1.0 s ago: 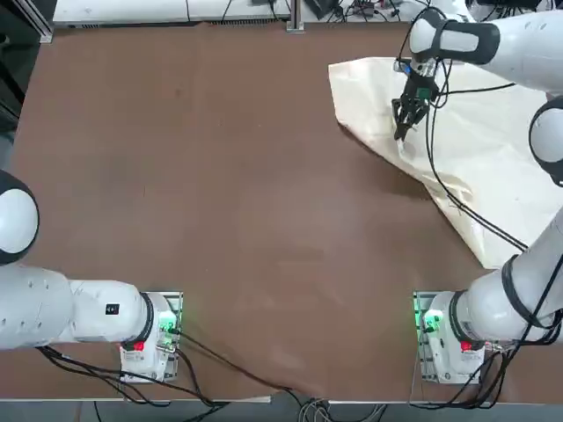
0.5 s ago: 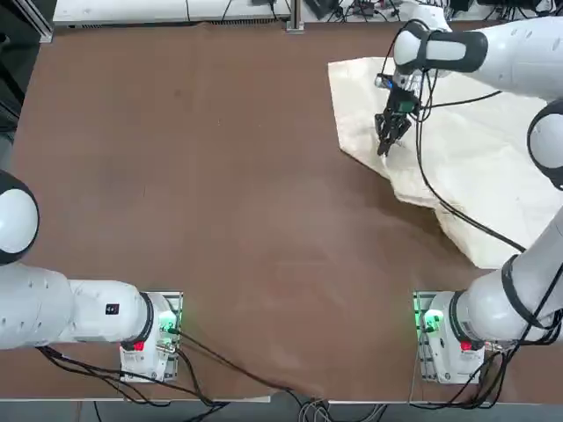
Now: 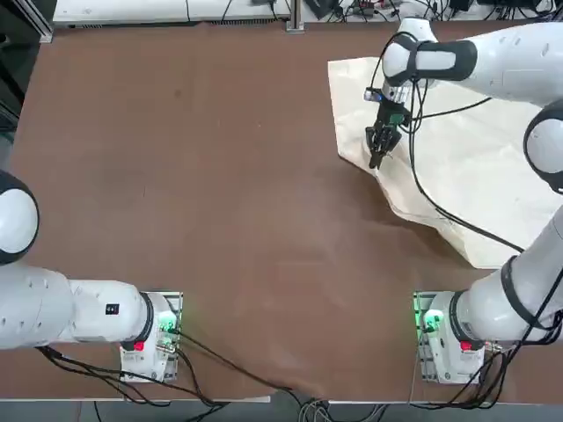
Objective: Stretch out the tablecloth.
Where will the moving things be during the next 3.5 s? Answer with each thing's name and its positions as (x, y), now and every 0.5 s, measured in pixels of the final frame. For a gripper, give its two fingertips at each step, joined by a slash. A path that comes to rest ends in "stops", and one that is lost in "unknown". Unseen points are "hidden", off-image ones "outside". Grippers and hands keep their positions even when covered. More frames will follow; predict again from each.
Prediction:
cream white tablecloth: (460, 153) (458, 155) (453, 159) (449, 163) stops
black two-finger gripper: (370, 167)/(376, 169) (364, 177)/(371, 178) (355, 186)/(367, 188) (347, 190)/(364, 192) (347, 166)/(369, 169) (366, 108)/(389, 111) (394, 48)/(418, 52) outside

